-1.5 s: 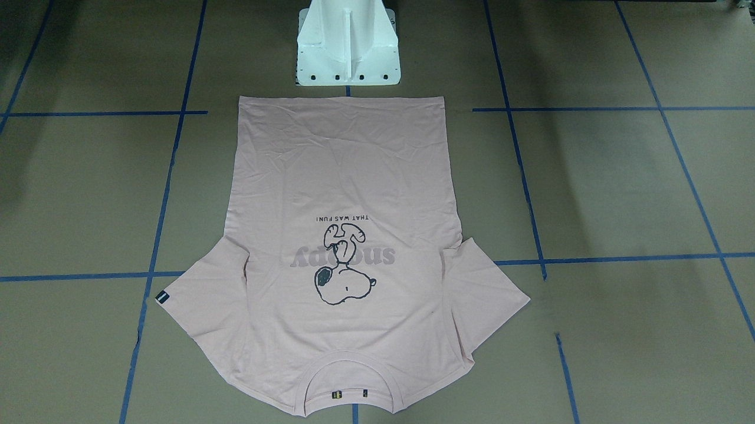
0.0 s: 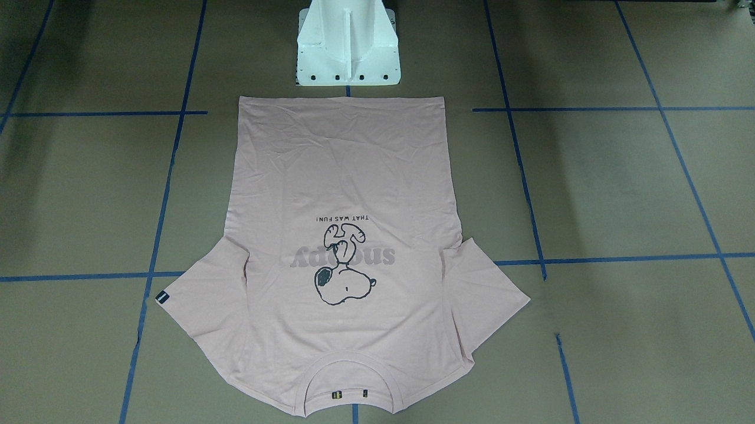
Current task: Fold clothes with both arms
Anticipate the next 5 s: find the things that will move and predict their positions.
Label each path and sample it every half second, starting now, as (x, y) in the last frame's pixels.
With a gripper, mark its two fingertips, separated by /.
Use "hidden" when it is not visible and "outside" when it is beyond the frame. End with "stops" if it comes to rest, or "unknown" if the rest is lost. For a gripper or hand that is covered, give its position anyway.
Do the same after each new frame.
robot's left gripper: outside outside outside outside/(703, 241) stops
robot's right gripper: outside outside outside (62, 285)/(7, 291) (144, 289)/(105, 288) (162, 291)/(128, 290) (171, 302)/(143, 301) (176, 304)/(150, 303) (170, 304)/(165, 304) (184, 297)/(182, 297) (252, 289)/(251, 288)

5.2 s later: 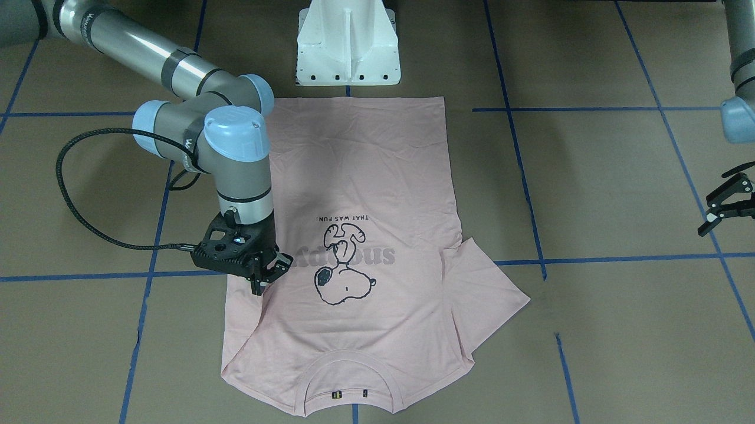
robot's left gripper: outside/(702, 235) outside/(702, 235) (730, 270)/(679, 241) (629, 280)/(598, 268) (550, 285)/(527, 281) (535, 299)/(514, 297) (532, 306)/(511, 305) (522, 305)/(522, 304) (501, 302)/(501, 302) (446, 293)/(446, 293) (428, 299)/(425, 299)
robot's right gripper: (261, 292)/(260, 292) (274, 300)/(258, 296) (266, 298)/(218, 293) (169, 259)/(115, 265) (123, 240)/(70, 251) stops

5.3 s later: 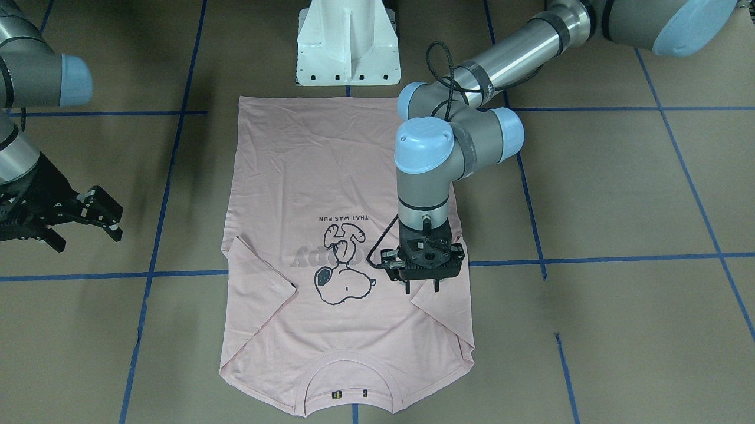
robot's left gripper: (432, 290)/(411, 291) (452, 238)/(406, 233) (463, 174)/(419, 164) (460, 131)/(423, 123) (447, 110)/(423, 109) (455, 109)/(432, 108) (452, 108)/(432, 107) (448, 106)/(432, 105) (441, 104)/(435, 103) stops
robot's right gripper: (120, 239)/(67, 249) (159, 212)/(111, 219) (220, 140)/(178, 141) (253, 105)/(215, 104) (254, 101)/(217, 99) stops

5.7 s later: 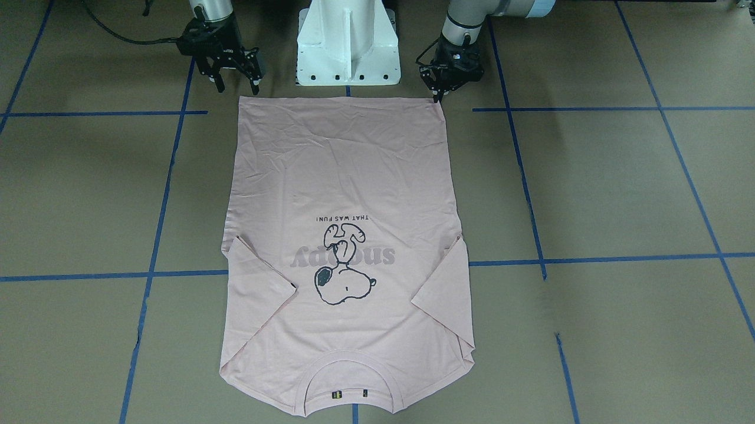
pink Snoopy T-shirt: (346, 259) (346, 259) (346, 259) (346, 259) (346, 259) (346, 259) (346, 259) (350, 231) (358, 183) (360, 192) (363, 203)
robot's left gripper: (436, 103)/(436, 103) (436, 104)/(436, 104) (436, 105)/(436, 105) (436, 104)/(436, 104) (436, 104)/(435, 104) (436, 104)/(435, 104) (435, 103)/(435, 103) (431, 76)/(430, 75) outside (428, 30)/(427, 29) (446, 104)/(445, 103)
robot's right gripper: (255, 96)/(224, 93) (251, 98)/(226, 94) (248, 99)/(231, 96) (250, 99)/(234, 96) (250, 100)/(235, 98) (244, 100)/(240, 100) (242, 101)/(242, 101) (241, 86)/(241, 86) (244, 23)/(244, 23) (248, 27)/(248, 27) (263, 111)/(263, 111)

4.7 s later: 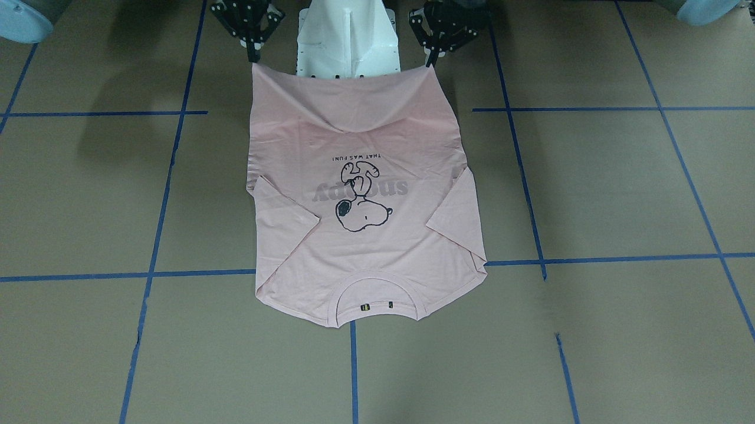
pink Snoopy T-shirt: (361, 197) (364, 210) (368, 224) (371, 234) (371, 236) (372, 238) (372, 238) (372, 238) (372, 238) (372, 238) (387, 256)
robot's left gripper: (430, 68)/(429, 68) (467, 128)/(466, 128) (480, 183)/(479, 183) (503, 262)/(502, 262) (522, 290)/(499, 285) (539, 246)/(494, 234) (511, 193)/(471, 184) (480, 173)/(448, 167) (470, 169)/(450, 165) (463, 166)/(462, 166) (497, 196)/(496, 195)
robot's right gripper: (256, 64)/(256, 64) (258, 141)/(258, 141) (241, 190)/(241, 190) (242, 264)/(241, 263) (250, 297)/(225, 290) (248, 271)/(204, 263) (239, 258)/(194, 252) stops

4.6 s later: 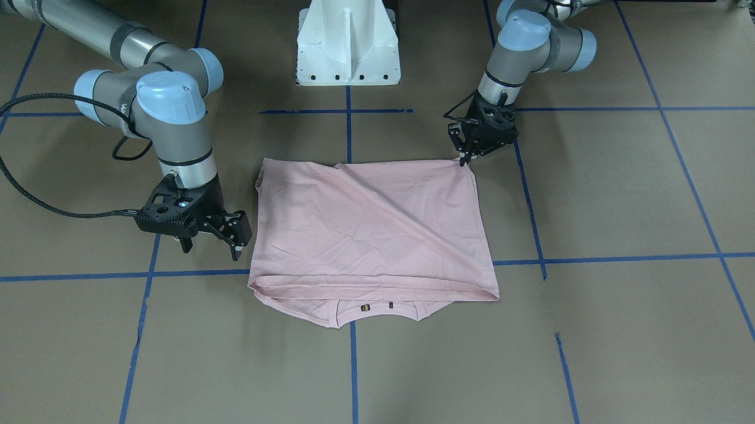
pink Snoopy T-shirt: (372, 238) (392, 261) (412, 284) (438, 305) stops
robot's left gripper: (466, 168)/(466, 168) (508, 209)/(507, 209) (533, 292)/(532, 292) (574, 361)/(573, 361) (597, 370)/(564, 362) (614, 361)/(559, 345) stops
robot's right gripper: (236, 259)/(191, 252) (238, 257)/(193, 250) (240, 256)/(196, 249) (242, 255)/(198, 249) (267, 254)/(225, 246) (330, 260)/(299, 252) (349, 262)/(327, 256) (346, 261)/(326, 256) (341, 259)/(331, 257) stops

